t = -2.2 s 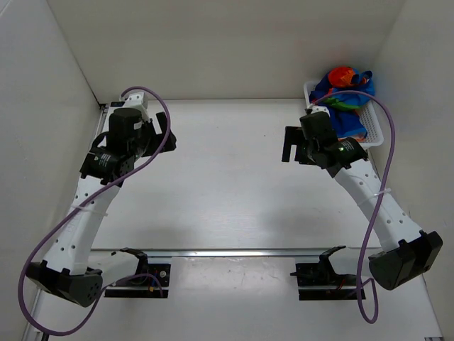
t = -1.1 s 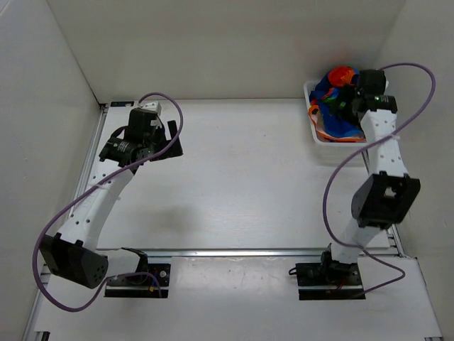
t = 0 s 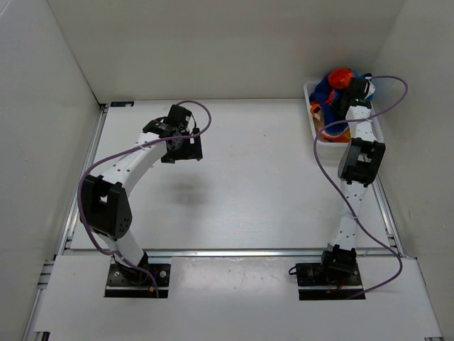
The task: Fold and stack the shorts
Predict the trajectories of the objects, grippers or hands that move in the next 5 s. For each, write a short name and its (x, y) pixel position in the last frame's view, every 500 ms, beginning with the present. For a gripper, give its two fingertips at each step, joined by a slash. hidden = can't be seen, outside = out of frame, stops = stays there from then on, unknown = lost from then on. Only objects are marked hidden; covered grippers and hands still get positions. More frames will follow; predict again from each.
rainbow striped shorts: (340, 105) (335, 83) (276, 119) (233, 180) (231, 168) (225, 136) (230, 133) (247, 175) (250, 188) (250, 180) (250, 154)
robot's left gripper: (176, 162)/(198, 159) (175, 157)/(199, 155) (131, 147)/(155, 136) (139, 160)/(161, 148) (161, 186)/(181, 176) (176, 158)/(176, 158) (156, 113)/(156, 113) (161, 180)/(162, 179) (167, 211)/(185, 201) (180, 218)/(183, 216) (182, 201)/(182, 201)
robot's right gripper: (335, 107)/(335, 107) (343, 53)/(343, 53) (243, 108)/(263, 108) (281, 131)/(283, 131) (238, 149)/(259, 148) (236, 126)/(236, 126) (272, 108)/(273, 108) (311, 192)/(314, 193) (286, 206)/(304, 217) (286, 224)/(299, 237) (293, 214)/(293, 214)

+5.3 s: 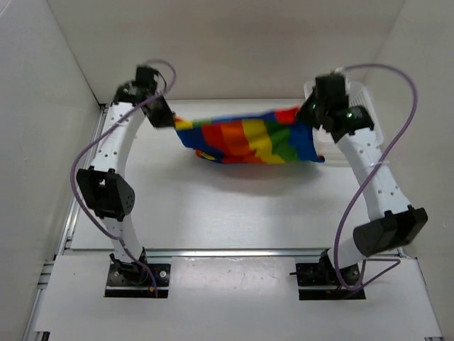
rainbow striped shorts: (250, 139) (241, 128) (238, 165) (238, 168) (238, 165) (239, 150) (240, 134) (221, 156) (214, 171) (224, 150) (225, 104)
robot's left gripper: (173, 125)/(173, 125) (158, 129)/(158, 129) (159, 206)/(169, 198) (161, 215)/(176, 204) (171, 204)/(171, 204) (170, 168)/(170, 168) (134, 89)/(134, 89) (76, 114)/(76, 114) (129, 80)/(129, 80) (152, 87)/(152, 87) (114, 61)/(114, 61)
robot's right gripper: (297, 116)/(297, 116) (304, 124)/(305, 124) (303, 201)/(308, 204) (286, 216)/(299, 229) (280, 211)/(290, 219) (286, 170)/(286, 170) (309, 105)/(309, 105) (341, 138)/(341, 138) (310, 126)/(310, 126) (280, 116)/(280, 116) (314, 88)/(314, 88)

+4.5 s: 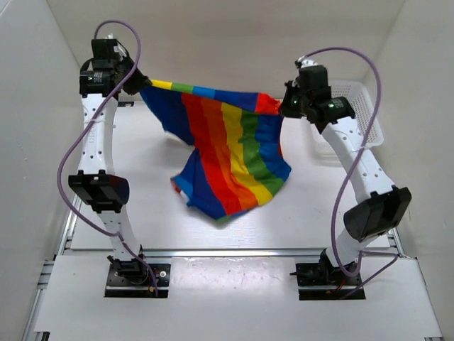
rainbow striped shorts: (225, 148) (225, 99) (215, 150) (214, 171) (210, 172) (216, 175) (222, 191) (229, 204) (233, 211) (232, 203) (228, 188)
robot's left gripper: (149, 82)/(149, 82) (106, 65)/(106, 65) (70, 96)/(70, 96) (129, 70)/(129, 70) (145, 96)/(145, 96) (150, 116)/(150, 116) (169, 188)/(169, 188) (183, 226)/(183, 226) (178, 249)/(202, 245) (173, 221)/(193, 210) (177, 205)/(196, 195)
robot's right gripper: (281, 108)/(281, 108) (324, 88)/(324, 88) (359, 109)/(359, 109) (306, 107)/(306, 107) (262, 121)/(262, 121) (267, 120)/(267, 120) (286, 159)/(286, 159) (301, 190)/(301, 190) (295, 196)/(317, 205) (288, 202)/(309, 214) (289, 206)/(292, 208)

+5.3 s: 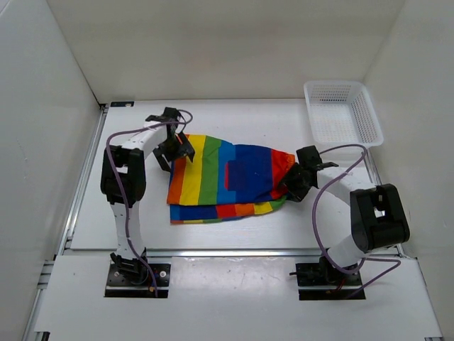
robot's left gripper: (173, 172)/(191, 162) (149, 188)/(165, 177) (167, 199)/(172, 195) (169, 193)/(169, 193) (168, 189)/(169, 188) (167, 189)/(170, 187) (168, 187)/(168, 187) (166, 187)/(166, 186) (160, 195)/(170, 190) (165, 197)/(165, 197) (163, 188)/(163, 188)
robot's right gripper: (277, 188)/(287, 197) (289, 175)/(306, 188) (296, 182)/(311, 194) (288, 184)/(307, 194) (284, 185)/(292, 188) (287, 181)/(287, 181) (287, 181)/(287, 181) stops

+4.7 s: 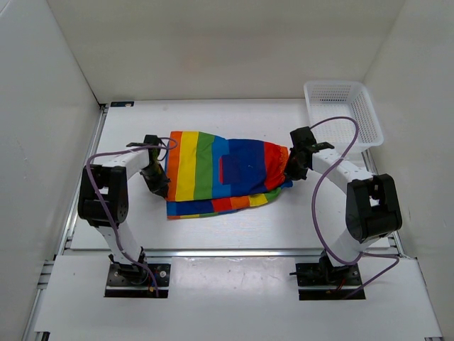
rainbow striped shorts: (223, 175) (223, 173) (224, 173) (227, 180) (227, 184) (224, 186) (222, 187) (222, 187) (225, 186) (240, 181) (250, 176)
robot's left gripper: (165, 196)/(165, 196) (162, 181)/(162, 181) (158, 164)/(158, 164) (170, 214)/(173, 213) (162, 193)/(177, 185) (159, 203)/(176, 194) (165, 206)/(175, 201) (171, 202)/(171, 202) (171, 202)/(171, 202) (192, 200)/(192, 200) (196, 188)/(204, 186)
robot's right gripper: (287, 178)/(287, 178) (288, 175)/(288, 175) (295, 145)/(295, 145) (301, 184)/(303, 185) (293, 172)/(313, 179) (289, 183)/(290, 184) (273, 187)/(293, 192) (282, 180)/(303, 186) (283, 188)/(284, 188) (301, 170)/(301, 170) (309, 158)/(309, 158)

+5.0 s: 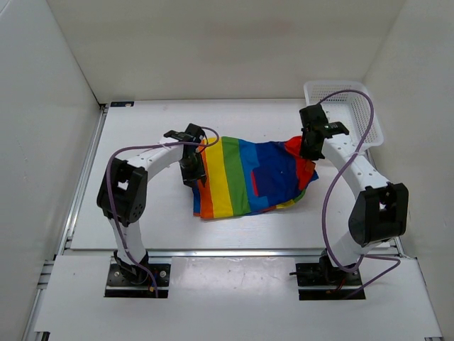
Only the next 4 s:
rainbow striped shorts: (250, 176) (250, 175) (248, 174) (234, 177) (228, 178) stops
robot's left gripper: (196, 188)/(204, 186) (187, 181)/(187, 181) (195, 185)/(195, 185) (196, 185)/(196, 185) (196, 185)/(196, 185) (184, 185)/(184, 185) (213, 166)/(213, 166) (204, 165)/(204, 165) (179, 133)/(195, 130)
robot's right gripper: (309, 158)/(309, 158) (309, 153)/(309, 153) (296, 148)/(296, 148) (234, 158)/(234, 158) (205, 166)/(216, 164) (229, 168)/(230, 168) (243, 182)/(243, 182) (238, 186)/(245, 185) (302, 153)/(330, 161)

